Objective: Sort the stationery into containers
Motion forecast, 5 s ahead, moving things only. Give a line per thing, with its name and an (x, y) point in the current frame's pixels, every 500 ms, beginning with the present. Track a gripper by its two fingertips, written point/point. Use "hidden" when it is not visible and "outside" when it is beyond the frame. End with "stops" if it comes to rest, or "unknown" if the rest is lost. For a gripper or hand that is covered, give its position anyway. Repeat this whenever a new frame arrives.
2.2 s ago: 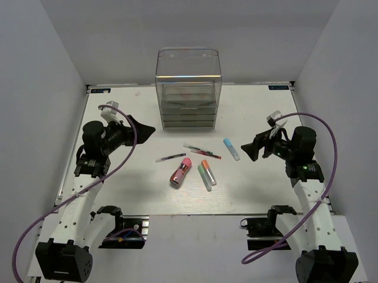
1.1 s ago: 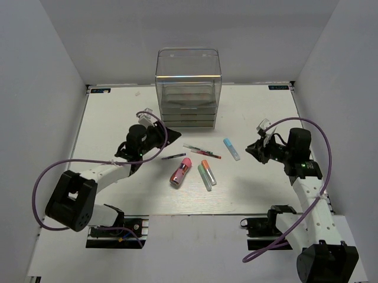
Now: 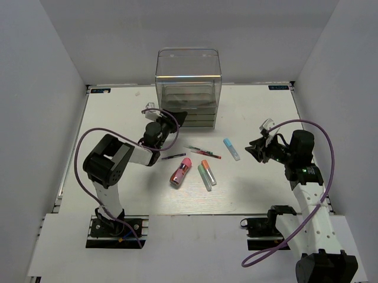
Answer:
robot's left gripper: (182, 116)/(186, 112) (185, 111)/(187, 109) (186, 108)/(186, 108) (186, 108)/(186, 108) (187, 102)/(188, 102) (185, 99)/(186, 98) (184, 99)/(186, 97) stops
robot's right gripper: (245, 147)/(249, 143) (245, 148)/(249, 144) (245, 148)/(249, 144) (245, 148)/(249, 143) (245, 148)/(249, 144) (243, 150)/(248, 144) (230, 160)/(236, 143) (217, 162)/(219, 144) (209, 167)/(211, 149) (203, 174)/(202, 156) (196, 175)/(190, 160)

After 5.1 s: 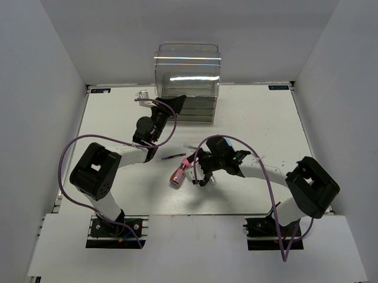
pink-capped tube: (181, 172) (181, 172) (181, 173) (185, 171) (190, 161) (192, 147) (196, 127) (198, 111) (197, 103) (197, 98) (199, 96)
robot's right gripper: (194, 173)/(187, 159) (190, 174)/(182, 162) (186, 168)/(180, 161) (196, 174)/(190, 167) (198, 159)/(195, 150) (201, 150)/(200, 141) (204, 128)/(206, 120) (205, 116)/(207, 108) (202, 108)/(203, 101) (203, 103)/(203, 97) (205, 103)/(203, 97)

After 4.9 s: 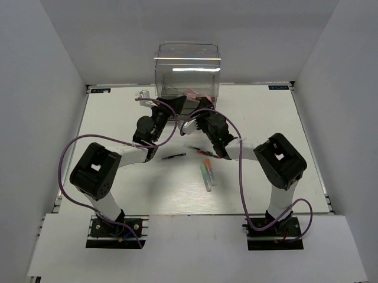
pink-capped tube: (198, 96) (201, 94) (205, 91) stops
robot's left gripper: (182, 96)/(184, 96) (182, 96)/(184, 96) (182, 96)/(184, 96) (182, 96)/(184, 96) (181, 107)/(185, 105) (179, 117)/(183, 115) (184, 121)/(186, 119) (184, 114)/(186, 112) (185, 111)/(187, 109) (185, 109)/(186, 108) (184, 113)/(185, 113)
robot's right gripper: (204, 103)/(203, 97) (205, 104)/(203, 97) (206, 112)/(203, 102) (207, 133)/(206, 127) (212, 155)/(212, 139) (218, 131)/(218, 131) (218, 133)/(218, 133) stops

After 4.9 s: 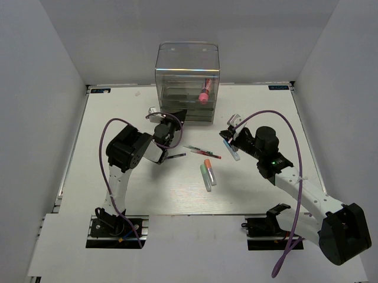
orange highlighter: (210, 172) (210, 172) (210, 172) (210, 172) (210, 172) (210, 172) (211, 173) (215, 163) (200, 134) hidden hidden
robot's left gripper: (185, 111)/(185, 110) (182, 123)/(182, 122) (182, 128)/(185, 124) (178, 127)/(184, 124) (161, 132)/(179, 129) (151, 134)/(170, 133) (154, 134)/(172, 135) (159, 139)/(177, 139) (161, 141)/(178, 141) stops
robot's right gripper: (220, 132)/(220, 132) (219, 137)/(222, 133) (219, 143)/(223, 137) (216, 150)/(218, 147) (209, 163)/(215, 156) (206, 167)/(213, 159) (205, 167)/(209, 163) (204, 159)/(206, 155) (192, 128)/(193, 123) (179, 115)/(180, 111) (179, 118)/(179, 113)

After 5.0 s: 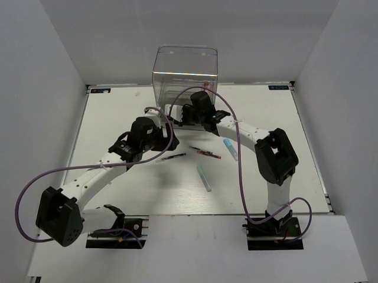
green highlighter: (204, 178) (204, 178) (204, 178) (204, 178) (205, 179) (200, 179) (196, 146) (188, 123) (182, 120) (183, 121) (187, 124)
robot's left gripper: (162, 141)/(178, 142) (167, 139)/(181, 140) (186, 154)/(193, 152) (196, 168)/(211, 165) (199, 174)/(208, 172) (198, 174)/(202, 173) (193, 142)/(196, 140) (182, 121)/(184, 118) (177, 118)/(178, 114) (175, 119)/(177, 108) (170, 113)/(178, 102)
robot's right gripper: (179, 118)/(179, 113) (186, 123)/(187, 116) (221, 131)/(226, 127) (226, 144)/(238, 137) (229, 140)/(242, 134) (230, 141)/(243, 135) (231, 142)/(242, 137) (232, 141)/(243, 136) (232, 142)/(242, 137) (231, 142)/(242, 137) (229, 149)/(240, 144)

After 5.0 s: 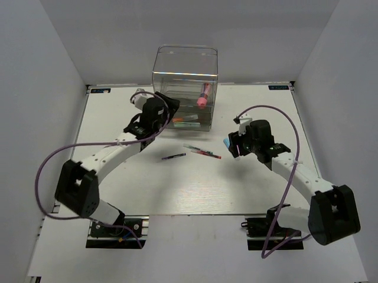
blue highlighter: (232, 149) (230, 150) (229, 151) (215, 137) (195, 121) (192, 120) (191, 121) (192, 121) hidden hidden hidden
robot's left gripper: (170, 113)/(178, 102) (168, 122)/(184, 124) (172, 130)/(187, 135) (171, 132)/(187, 135) (169, 133)/(185, 136) (168, 133)/(185, 135) (168, 133)/(184, 136) (176, 135)/(176, 135) (167, 132)/(181, 133) (166, 131)/(180, 132) (165, 130)/(179, 131)
robot's right gripper: (229, 149)/(240, 144) (226, 150)/(237, 145) (228, 148)/(230, 147) (211, 136)/(213, 132) (192, 122)/(193, 118) (190, 116)/(190, 112) (188, 119)/(189, 112) (191, 120)/(191, 120) (190, 136)/(190, 136) (193, 127)/(193, 127) (196, 116)/(196, 116)

